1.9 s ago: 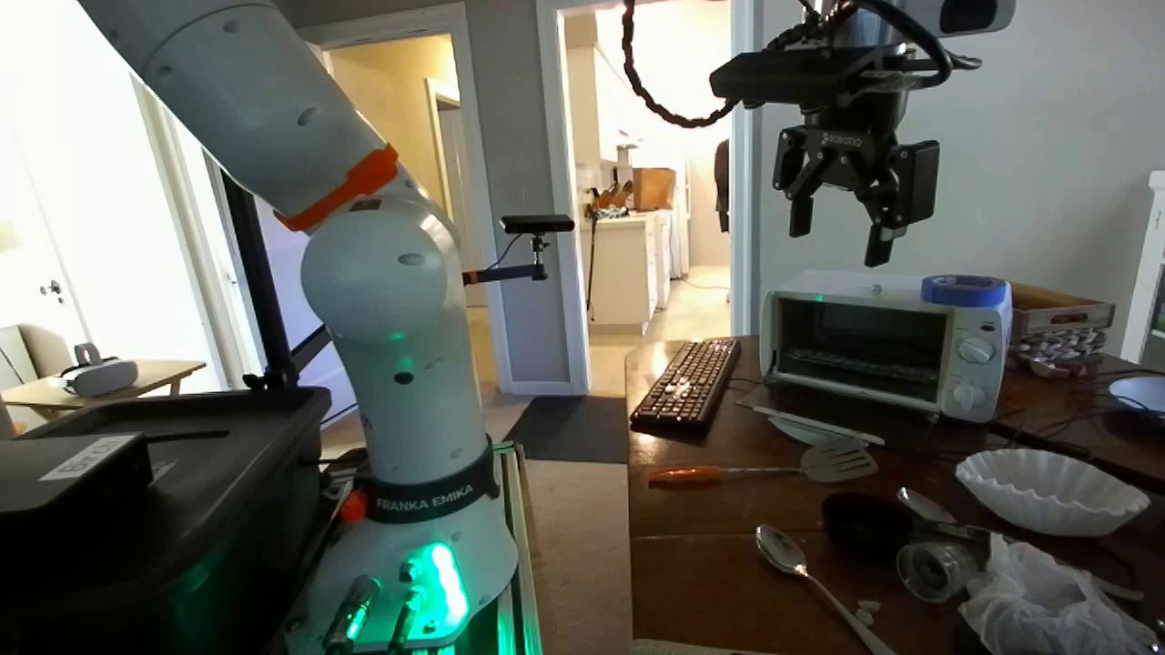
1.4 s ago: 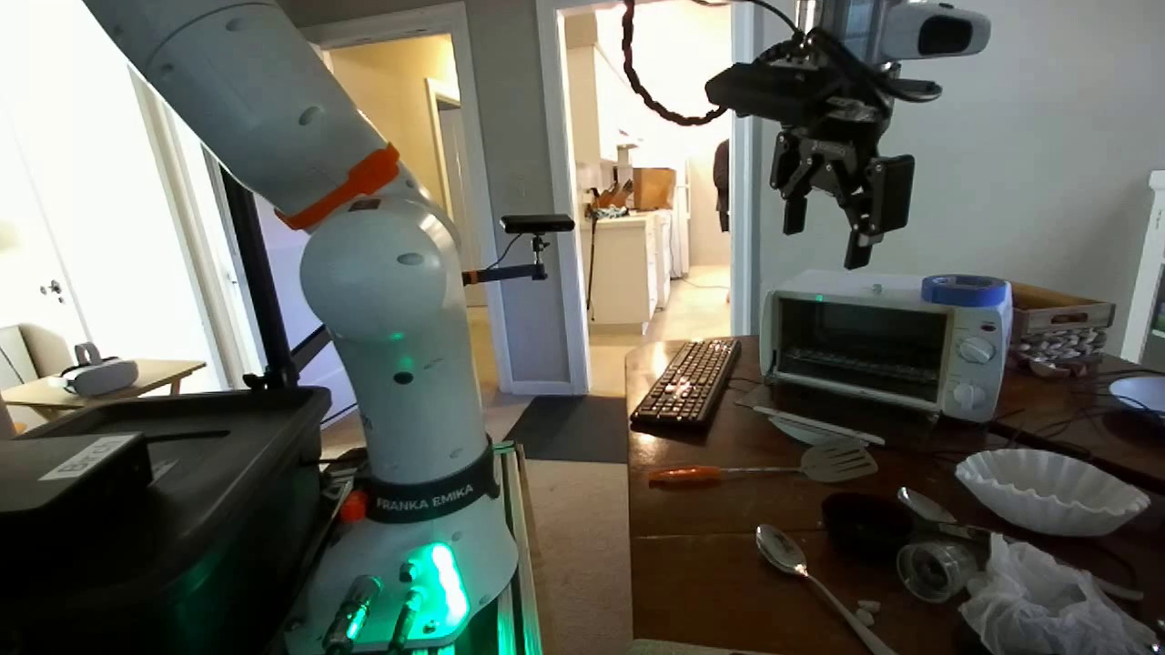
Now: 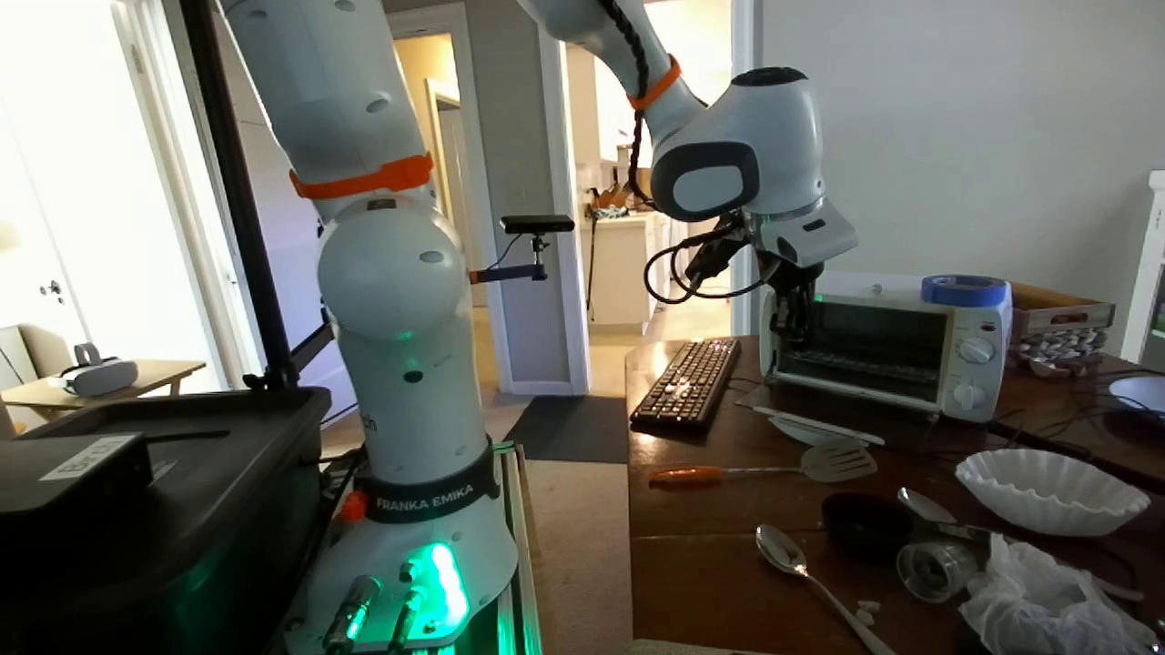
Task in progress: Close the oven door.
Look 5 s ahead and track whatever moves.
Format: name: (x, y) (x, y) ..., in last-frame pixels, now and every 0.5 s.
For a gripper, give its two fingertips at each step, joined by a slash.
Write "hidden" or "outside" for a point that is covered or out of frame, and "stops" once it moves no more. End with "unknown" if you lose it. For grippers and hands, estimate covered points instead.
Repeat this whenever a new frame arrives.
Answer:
glass toaster oven door: (836, 411) (836, 411) (836, 411) (836, 411) (836, 411) (836, 411) (836, 411) (836, 411) (836, 411) (837, 408) (845, 384)
gripper: (798, 349)/(798, 349) (799, 351)/(799, 351) (785, 373)/(786, 372) (791, 398)/(791, 398) (803, 427)/(804, 427) (805, 426)/(805, 426) (815, 424)/(816, 424) (807, 433)/(808, 433) (818, 436)/(818, 435) (823, 433)/(823, 433) (849, 385)/(849, 385)

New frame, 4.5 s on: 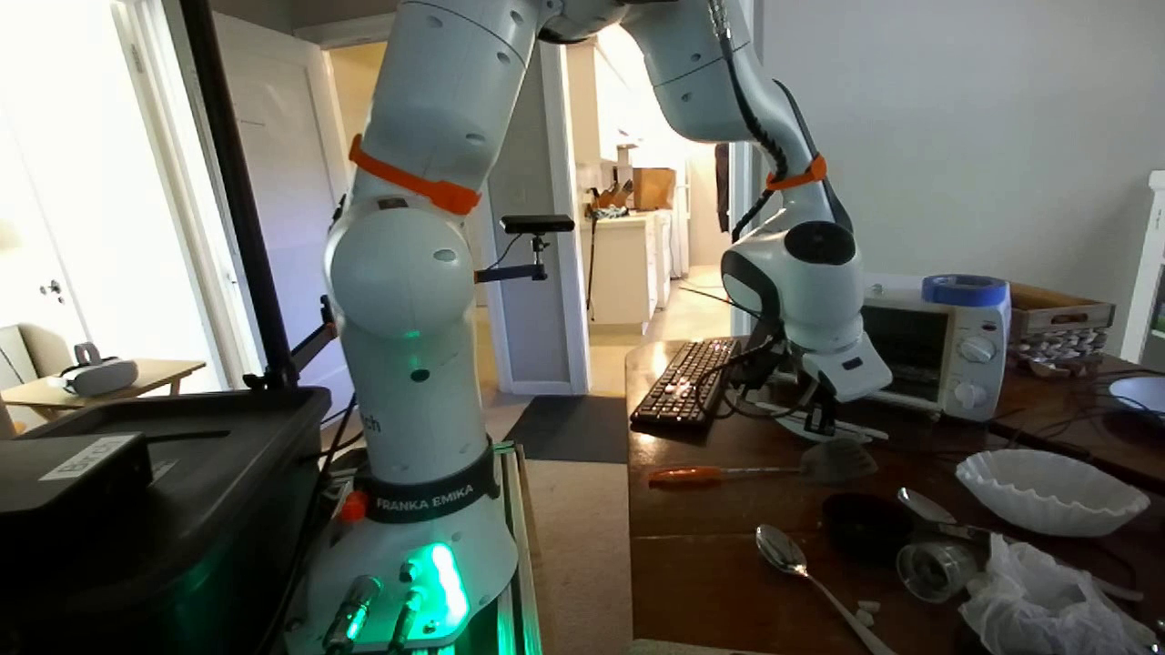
glass toaster oven door: (837, 408) (846, 382) (845, 392) (843, 404) (843, 409) (843, 409) (843, 409) (843, 409) (843, 409) (843, 408) (847, 388)
gripper: (825, 432)/(825, 431) (850, 382)/(850, 381) (864, 343)/(864, 343) (844, 361)/(844, 360) (840, 405)/(841, 404) (865, 447)/(865, 446) (890, 451)/(890, 450) (897, 451)/(897, 451) (892, 453)/(892, 452) (894, 450)/(894, 450) (908, 409)/(908, 408)

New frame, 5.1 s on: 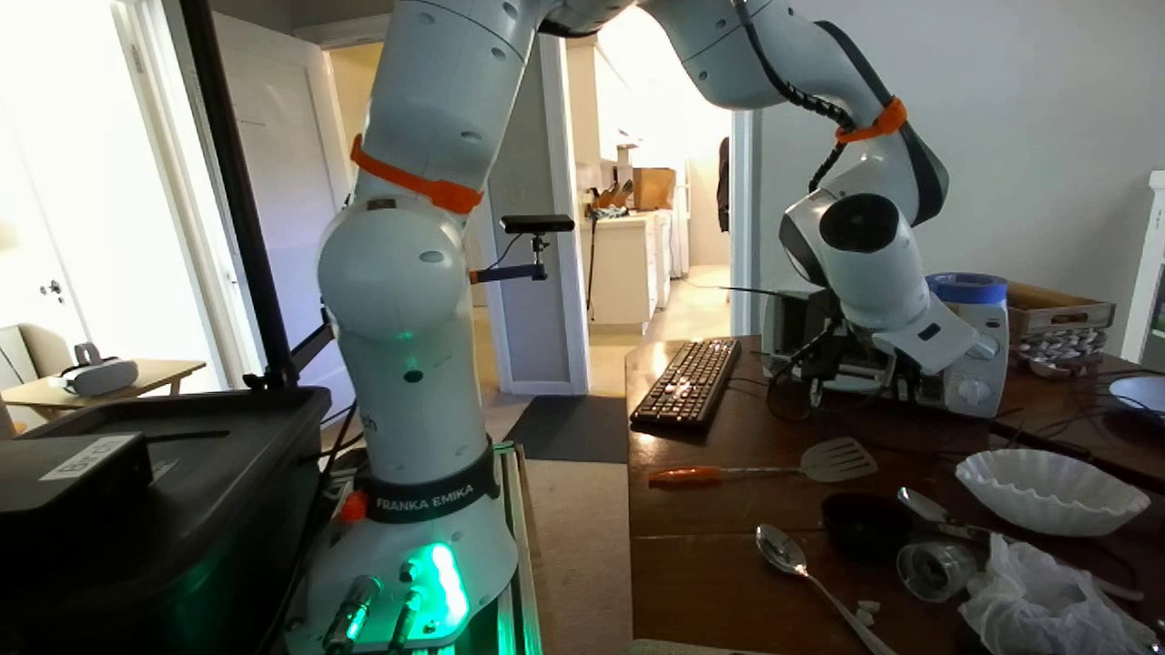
glass toaster oven door: (848, 382) (853, 363) stops
gripper: (911, 391)/(911, 391) (912, 343)/(912, 342) (917, 328)/(917, 328) (909, 333)/(909, 333) (913, 325)/(913, 325) (911, 326)/(911, 326) (917, 309)/(917, 309) (878, 312)/(878, 312) (851, 324)/(851, 324) (879, 346)/(879, 345) (913, 336)/(913, 336)

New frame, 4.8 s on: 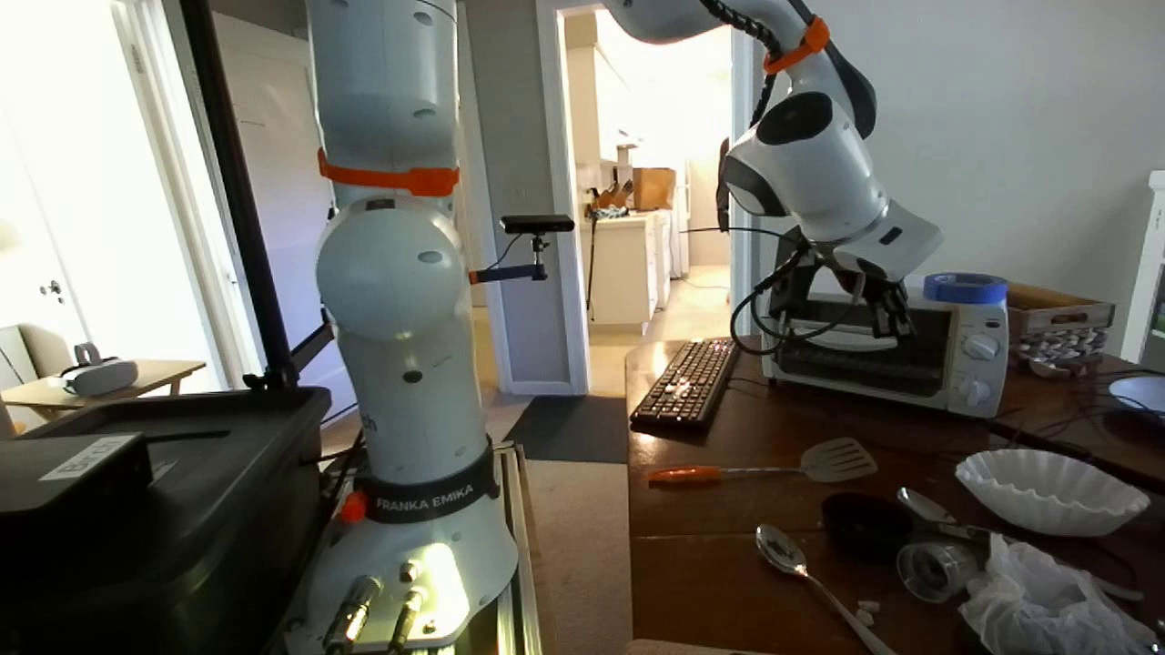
gripper: (905, 338)/(904, 338) (914, 347)/(914, 347) (919, 350)/(919, 350) (924, 345)/(924, 344) (932, 340)/(932, 339) (937, 331)/(937, 330) (938, 323)/(938, 322) (932, 322)/(932, 322) (929, 322)/(929, 321) (928, 321)/(928, 320) (907, 318)/(907, 318)

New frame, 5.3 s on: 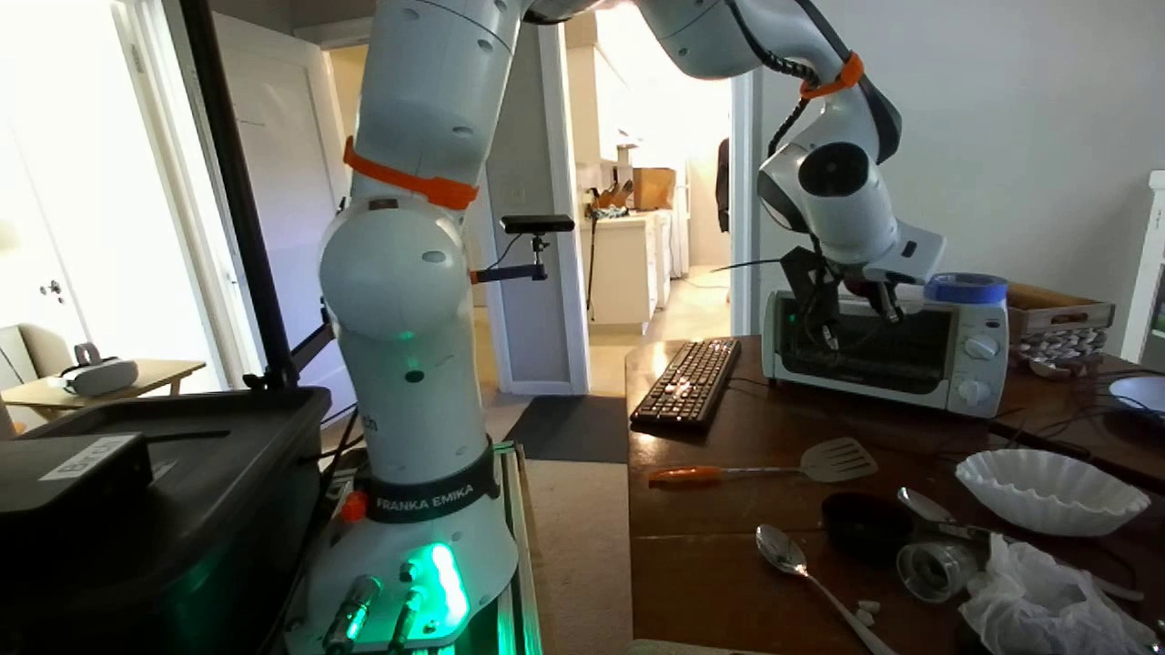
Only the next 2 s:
gripper: (886, 317)/(885, 317) (860, 318)/(860, 318) (837, 309)/(834, 303) (822, 252)/(803, 225) (831, 187)/(806, 159)

